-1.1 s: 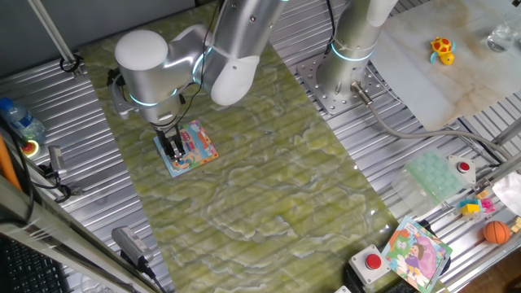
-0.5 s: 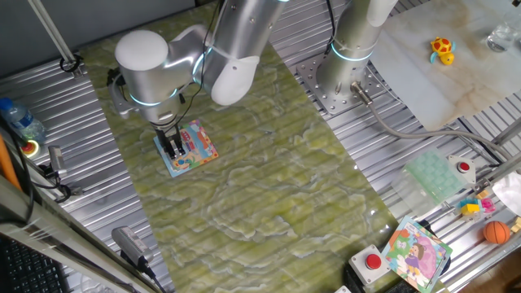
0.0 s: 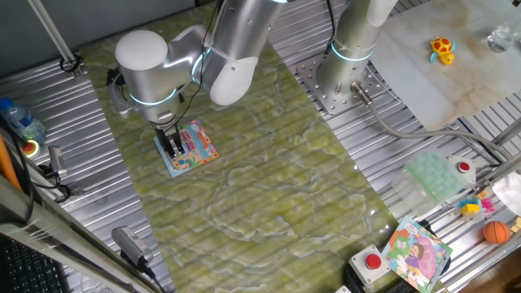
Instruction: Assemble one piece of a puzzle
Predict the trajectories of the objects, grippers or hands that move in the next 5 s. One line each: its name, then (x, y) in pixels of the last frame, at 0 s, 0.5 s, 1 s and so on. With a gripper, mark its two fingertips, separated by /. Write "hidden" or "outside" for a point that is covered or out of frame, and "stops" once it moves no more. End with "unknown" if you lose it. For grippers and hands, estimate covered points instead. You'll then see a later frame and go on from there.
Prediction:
gripper: (174, 154)/(174, 154) (174, 154)/(174, 154) (174, 153)/(174, 153) (174, 152)/(174, 152) (175, 148)/(175, 148) (176, 146)/(176, 146) (174, 151)/(174, 151) (174, 151)/(174, 151) (175, 147)/(175, 147) (186, 136)/(186, 136) (193, 136)/(193, 136)

